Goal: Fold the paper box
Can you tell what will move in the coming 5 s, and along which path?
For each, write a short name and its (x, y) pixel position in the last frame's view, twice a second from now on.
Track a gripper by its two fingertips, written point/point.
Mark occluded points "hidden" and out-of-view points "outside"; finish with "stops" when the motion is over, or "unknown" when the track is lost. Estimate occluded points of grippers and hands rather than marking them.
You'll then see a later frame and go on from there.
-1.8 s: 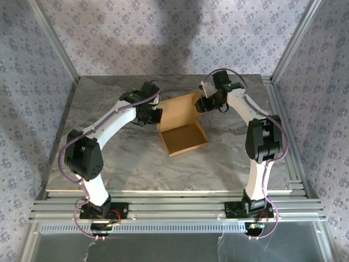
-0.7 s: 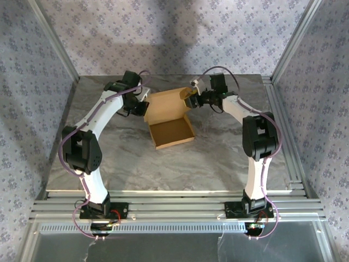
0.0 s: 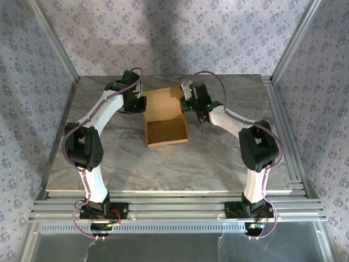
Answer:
brown cardboard box: (165, 117) (166, 117) (170, 123) (172, 129) (175, 132) (178, 135) (177, 134) (177, 133) (176, 131) stops
robot's left gripper: (143, 110)/(143, 110) (149, 109)/(149, 109) (151, 122)/(151, 122) (153, 127)/(153, 127) (155, 128)/(155, 128) (157, 132)/(157, 132) (156, 136)/(156, 136) (156, 138)/(156, 138) (153, 143)/(162, 142) (137, 144)/(143, 139) (154, 133)/(159, 129)
robot's right gripper: (182, 100)/(182, 100) (187, 106)/(187, 107) (190, 115)/(191, 115) (184, 121)/(194, 123) (201, 116)/(211, 122) (197, 120)/(202, 131) (186, 129)/(188, 135) (188, 134)/(188, 136) stops

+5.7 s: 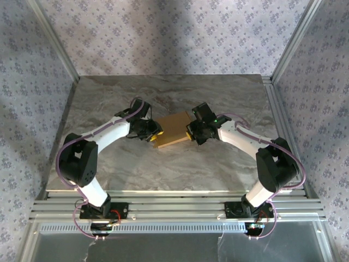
robot's left gripper: (156, 137)/(161, 133) (149, 136)/(156, 133) (151, 140)/(159, 137) (154, 145)/(163, 142) (158, 144)/(165, 141) (158, 146)/(165, 143) (158, 147)/(164, 144) (157, 147)/(163, 144) (156, 147)/(162, 144) (156, 146)/(162, 144) (154, 145)/(161, 141)
robot's right gripper: (189, 135)/(189, 136) (190, 132)/(196, 141) (193, 117)/(202, 120) (189, 130)/(199, 129) (189, 130)/(197, 130) (189, 132)/(197, 132) (188, 131)/(196, 131) (188, 132)/(196, 132) (189, 132)/(195, 132) (189, 132)/(194, 133) (188, 129)/(193, 130)

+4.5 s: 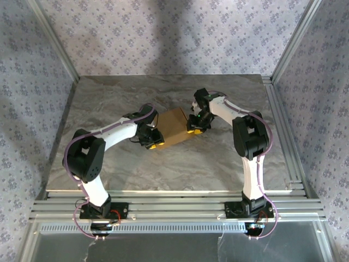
brown cardboard box: (173, 128) (171, 126) (170, 126) (170, 126) (167, 125) (167, 125) (167, 126) (167, 126) (167, 125) stops
robot's left gripper: (156, 146)/(162, 144) (153, 144)/(161, 141) (144, 131)/(151, 126) (146, 128)/(154, 125) (147, 128)/(153, 126) (146, 128)/(153, 126) (146, 128)/(153, 126) (147, 128)/(153, 126) (147, 128)/(153, 126) (147, 129)/(153, 126) (151, 134)/(157, 132)
robot's right gripper: (189, 132)/(194, 133) (188, 129)/(193, 130) (188, 129)/(193, 130) (188, 130)/(192, 130) (188, 129)/(190, 129) (189, 128)/(193, 129) (191, 128)/(192, 128) (192, 135)/(192, 135) (190, 131)/(190, 131) (189, 127)/(189, 127) (186, 120)/(186, 120)

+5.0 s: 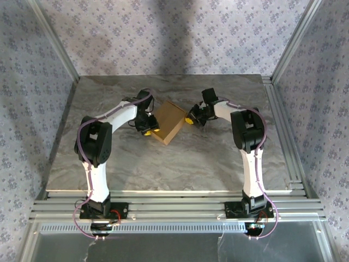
brown cardboard box: (167, 122) (171, 123) (176, 123) (176, 123) (176, 123) (176, 123) (177, 123) (172, 121) (173, 122) stops
robot's left gripper: (151, 134)/(157, 131) (160, 139)/(166, 136) (163, 138)/(168, 135) (163, 137)/(168, 135) (162, 138)/(168, 134) (146, 115)/(152, 111) (157, 121)/(161, 118) (153, 123)/(157, 120) (153, 125)/(157, 123) (156, 125)/(161, 122) (157, 121)/(162, 117)
robot's right gripper: (186, 120)/(186, 121) (187, 118)/(188, 118) (188, 137)/(188, 138) (177, 141)/(177, 141) (180, 142)/(180, 143) (180, 140)/(180, 140) (182, 140)/(182, 140) (179, 135)/(179, 136) (182, 139)/(182, 139) (196, 119)/(196, 119) (192, 115)/(192, 115)

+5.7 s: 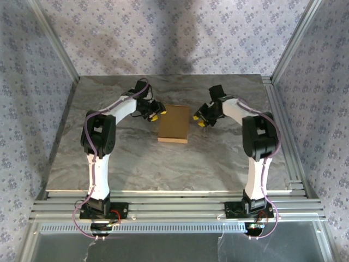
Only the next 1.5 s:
robot's left gripper: (158, 118)/(164, 113) (124, 108)/(140, 99) (93, 140)/(113, 135) (96, 131)/(115, 128)
robot's right gripper: (195, 119)/(199, 123) (249, 98)/(267, 110) (231, 134)/(250, 136) (233, 127)/(251, 127)

